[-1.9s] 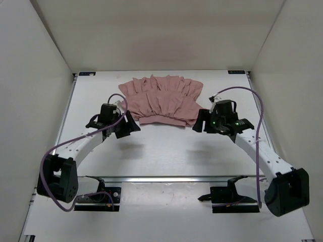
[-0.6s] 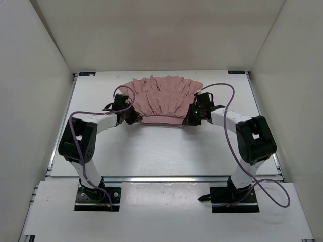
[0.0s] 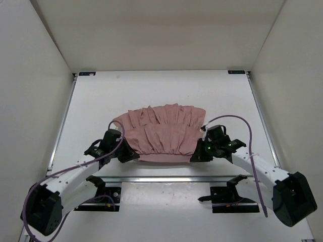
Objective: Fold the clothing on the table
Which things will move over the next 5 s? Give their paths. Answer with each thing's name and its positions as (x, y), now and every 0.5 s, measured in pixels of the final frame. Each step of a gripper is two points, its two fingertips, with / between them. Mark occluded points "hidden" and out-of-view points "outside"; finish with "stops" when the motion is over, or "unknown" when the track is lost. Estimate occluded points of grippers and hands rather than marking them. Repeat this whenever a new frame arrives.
pink ruffled skirt: (163, 133) (165, 123) (164, 119) (164, 119) (164, 119) (164, 119) (164, 120) (164, 119) (177, 112) (182, 112) (182, 114)
robot's left gripper: (138, 155)/(138, 155) (142, 114)/(142, 114) (139, 103)/(142, 93) (140, 104)/(145, 95) (139, 103)/(149, 100) (139, 106)/(148, 105) (147, 105)/(153, 106) (147, 106)/(147, 106) (143, 78)/(143, 78) (160, 108)/(166, 108) (153, 111)/(161, 109)
robot's right gripper: (191, 160)/(191, 160) (192, 114)/(192, 114) (186, 96)/(193, 98) (193, 109)/(198, 109) (187, 104)/(192, 103) (181, 104)/(184, 103) (179, 106)/(180, 105) (185, 107)/(185, 107) (197, 85)/(197, 85) (192, 87)/(192, 87) (190, 93)/(190, 93)

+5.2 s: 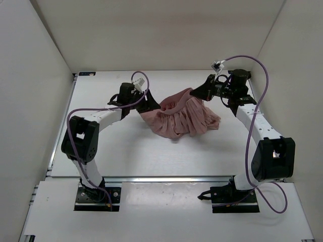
pink ruffled skirt: (182, 115) (177, 106) (172, 97) (174, 83) (177, 68) (168, 124) (169, 138) (170, 133) (171, 127) (172, 124) (172, 124)
robot's left gripper: (153, 109)/(161, 107) (158, 94)/(158, 94) (138, 58)/(138, 58) (140, 67)/(140, 67) (140, 66)/(140, 66) (143, 142)/(143, 142) (142, 146)/(142, 146) (146, 117)/(146, 117) (148, 105)/(148, 105) (143, 101)/(147, 93) (148, 111)/(152, 105)
robot's right gripper: (190, 93)/(190, 93) (191, 92)/(191, 92) (201, 80)/(201, 80) (192, 79)/(192, 79) (198, 70)/(198, 70) (191, 129)/(191, 129) (193, 155)/(193, 155) (197, 126)/(197, 126) (194, 109)/(194, 109) (196, 105)/(203, 107) (203, 115)/(213, 120)

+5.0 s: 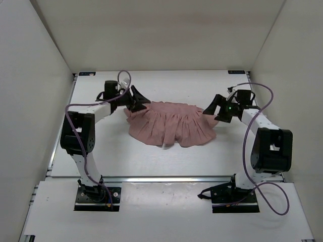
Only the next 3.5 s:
pink ruffled skirt: (172, 124) (172, 124) (167, 124) (175, 123) (178, 117) (169, 121) (166, 121) (161, 122)
robot's left gripper: (147, 108)/(151, 102) (151, 127)/(156, 120) (152, 131)/(156, 125) (161, 125)/(166, 118) (161, 117)/(165, 110) (160, 118)/(164, 112) (152, 115)/(154, 107) (129, 97)/(130, 89)
robot's right gripper: (204, 113)/(214, 118) (194, 121)/(204, 128) (190, 126)/(190, 126) (211, 119)/(211, 119) (201, 107)/(201, 107) (167, 111)/(167, 111) (161, 113)/(162, 113) (147, 116)/(154, 114)

